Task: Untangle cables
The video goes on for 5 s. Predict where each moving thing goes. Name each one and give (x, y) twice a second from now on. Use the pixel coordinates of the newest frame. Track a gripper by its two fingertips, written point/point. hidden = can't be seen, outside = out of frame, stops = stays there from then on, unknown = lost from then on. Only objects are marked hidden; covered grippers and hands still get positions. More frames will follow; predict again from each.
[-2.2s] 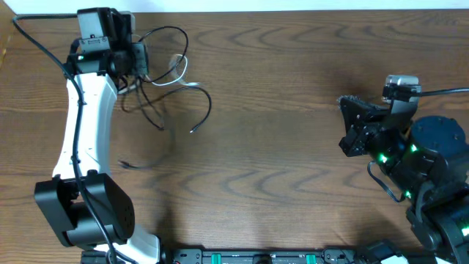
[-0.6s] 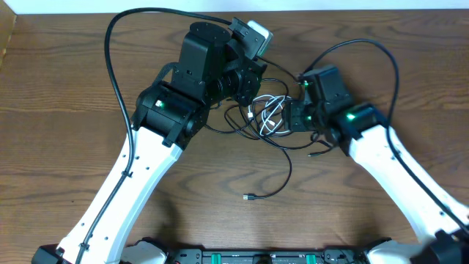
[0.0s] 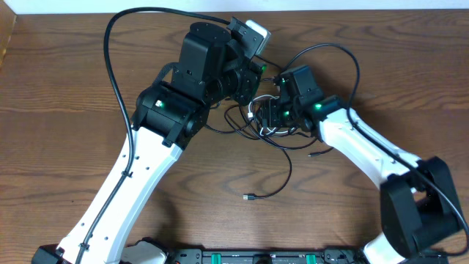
white cable: (267, 117) (269, 115) (282, 95) (292, 100) (289, 120) stops
black cable with USB plug: (270, 128) (270, 128) (272, 130) (282, 133) (289, 136) stops
black cable with slim plugs: (270, 125) (270, 125) (277, 123) (291, 127) (300, 132) stops
robot's left gripper: (254, 57)/(265, 65) (253, 59)/(264, 67) (245, 56)/(257, 64) stops
robot's right gripper: (258, 114)/(276, 115) (259, 106)/(259, 106) (288, 72)/(288, 72) (364, 57)/(364, 57) (399, 62)/(414, 62) (348, 67)/(370, 68) (313, 89)/(331, 88) (292, 110)/(309, 107) (295, 128)/(313, 125) (289, 131)/(312, 126) (282, 131)/(307, 119)

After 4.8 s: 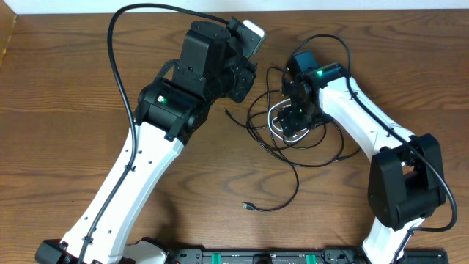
robot's right gripper: (285, 132)/(311, 122) (282, 132)/(304, 119) (292, 131)/(292, 131) (286, 114)/(286, 114) (308, 64)/(308, 64) (398, 33)/(398, 33) (349, 53)/(384, 49) (324, 79)/(351, 79) (301, 103)/(325, 104) (304, 124)/(327, 127) (296, 132)/(320, 135)

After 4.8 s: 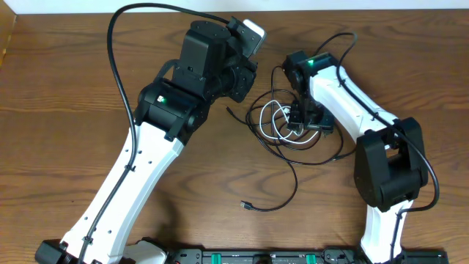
white cable: (288, 122) (287, 124) (287, 125) (287, 126) (287, 127) (287, 128) (287, 130) (288, 132) (285, 133) (282, 133) (290, 111)
robot's right gripper: (299, 130)/(322, 133) (297, 138)/(319, 141) (306, 137)/(306, 137) (301, 135)/(308, 136) (295, 135)/(313, 137) (295, 135)/(306, 137) (282, 137)/(300, 140) (278, 142)/(294, 143) (283, 141)/(283, 141) (283, 139)/(283, 139) (282, 119)/(282, 119)

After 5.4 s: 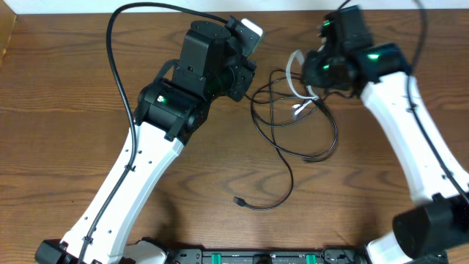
white cable: (300, 84) (288, 116) (284, 125) (284, 125) (284, 125) (284, 125) (284, 126) (283, 124) (282, 120) (293, 108) (317, 88)
black cable with slim plugs: (293, 119) (299, 125) stops
robot's left gripper: (239, 51)/(254, 62) (239, 51)/(254, 62) (238, 51)/(254, 63) (235, 50)/(254, 63) (232, 48)/(252, 62) (229, 47)/(250, 60) (223, 43)/(246, 58) (223, 43)/(246, 57) (217, 41)/(241, 55) stops
robot's right gripper: (310, 73)/(310, 73) (352, 40)/(352, 40) (341, 61)/(365, 64) (307, 85)/(334, 83) (275, 112)/(301, 106) (269, 127)/(290, 120) (268, 137)/(288, 131) (271, 135)/(271, 135) (255, 123)/(255, 123) (265, 90)/(265, 90) (281, 54)/(281, 54)

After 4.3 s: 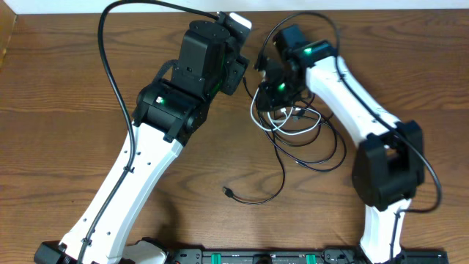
white cable: (281, 117) (306, 97) (330, 78) (382, 93) (443, 132) hidden (464, 126) (439, 103) (463, 126) (438, 78) (425, 74)
robot's right gripper: (260, 108)/(260, 108) (273, 71)/(273, 71) (310, 23)/(310, 23) (441, 13)/(441, 13) outside outside outside outside outside outside outside

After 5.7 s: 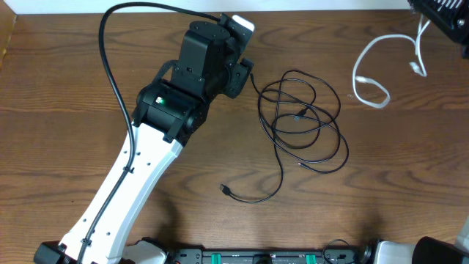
white cable: (390, 62) (381, 65) (372, 67) (386, 83) (411, 85) (432, 110) hidden (437, 117) (442, 121) (447, 125) (451, 127)
robot's right gripper: outside outside (389, 12)/(389, 12) (420, 34)/(420, 34) (459, 40)/(459, 40) outside outside outside outside outside outside

